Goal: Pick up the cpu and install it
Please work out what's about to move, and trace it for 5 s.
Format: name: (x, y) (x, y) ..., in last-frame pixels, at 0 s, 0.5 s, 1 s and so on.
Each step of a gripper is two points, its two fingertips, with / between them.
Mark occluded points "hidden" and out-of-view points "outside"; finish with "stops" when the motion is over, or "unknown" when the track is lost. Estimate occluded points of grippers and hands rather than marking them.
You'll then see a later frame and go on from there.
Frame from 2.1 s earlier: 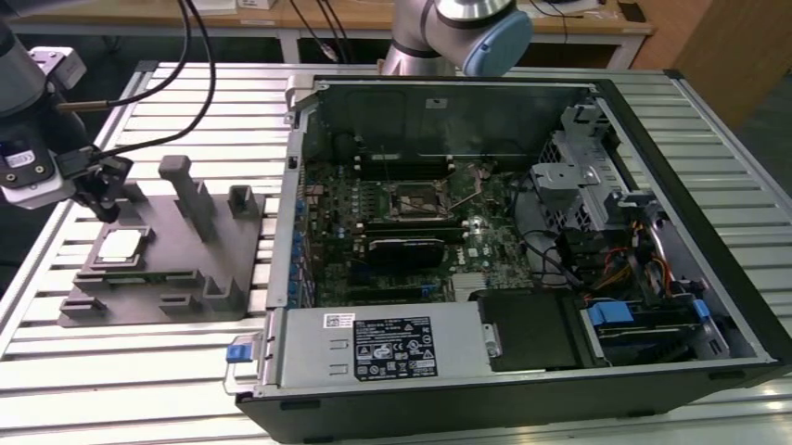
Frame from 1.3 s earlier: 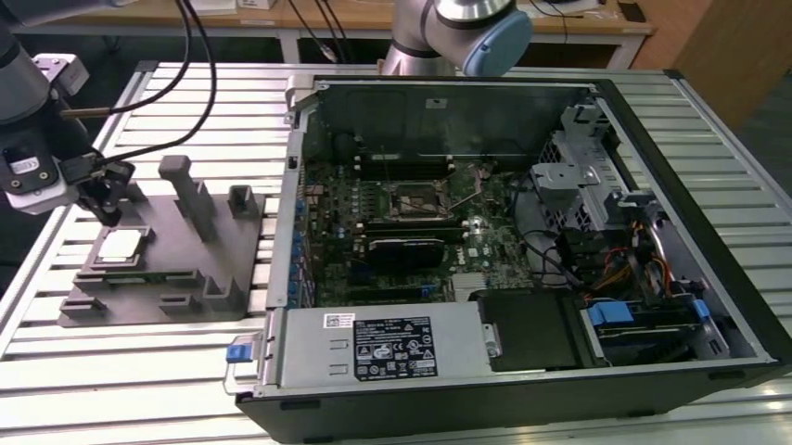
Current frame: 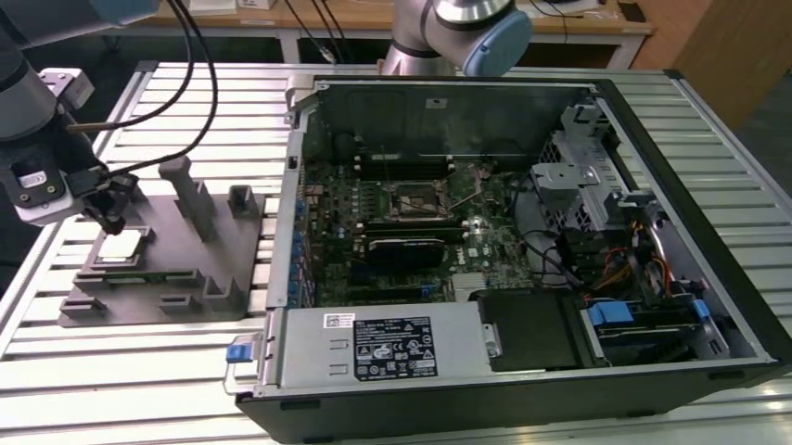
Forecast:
gripper: (134, 245)/(134, 245) (135, 247)/(134, 247) (135, 249)/(134, 249) (135, 251)/(134, 251) (134, 252)/(134, 252) (135, 254)/(134, 254) (135, 254)/(134, 254) (136, 254)/(133, 254) (143, 254)/(127, 254) (149, 254)/(119, 254) (156, 252)/(110, 252)

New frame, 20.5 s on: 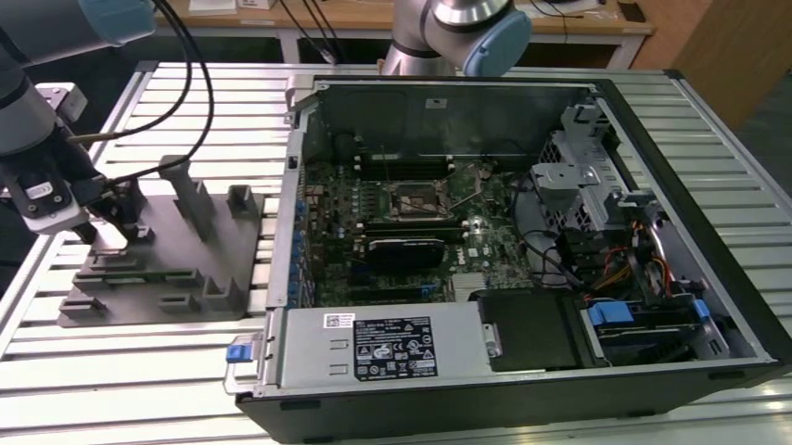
silver square CPU: (109, 235) (105, 231) (102, 227) (98, 223) (94, 219) (90, 214) (85, 209) (81, 204) (76, 199) (71, 194) (67, 189)
gripper: (147, 251)/(113, 254) (144, 248)/(110, 250) (141, 245)/(107, 247) (138, 241)/(103, 244) (135, 237)/(100, 240) (132, 234)/(96, 236) (129, 229)/(92, 232) (125, 225)/(88, 227) (121, 220)/(83, 223) (117, 216)/(78, 218) (113, 211)/(74, 213)

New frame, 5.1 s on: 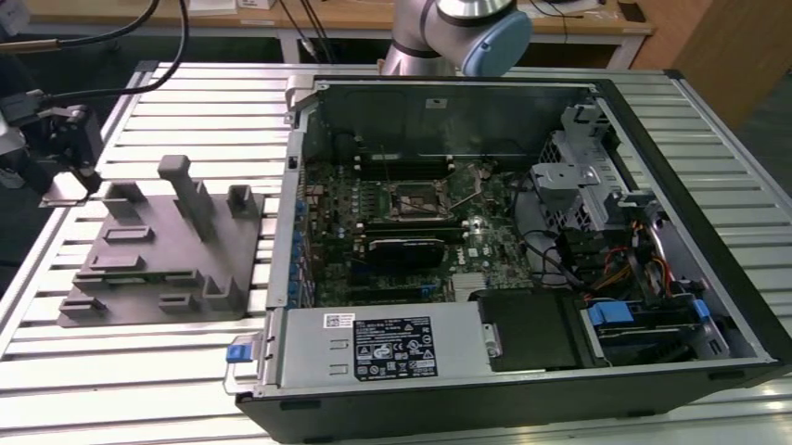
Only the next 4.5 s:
silver square CPU: (66, 188) (59, 181) (52, 174) (45, 167) (38, 159) (30, 151) (23, 143) (17, 135) (10, 126) (3, 117)
gripper: (112, 209)/(73, 212) (107, 204)/(67, 206) (102, 197)/(61, 200) (97, 191)/(55, 193) (91, 184)/(49, 187) (86, 178)/(42, 180) (80, 171)/(36, 174) (75, 165)/(30, 167) (69, 157)/(23, 160) (63, 150)/(16, 152)

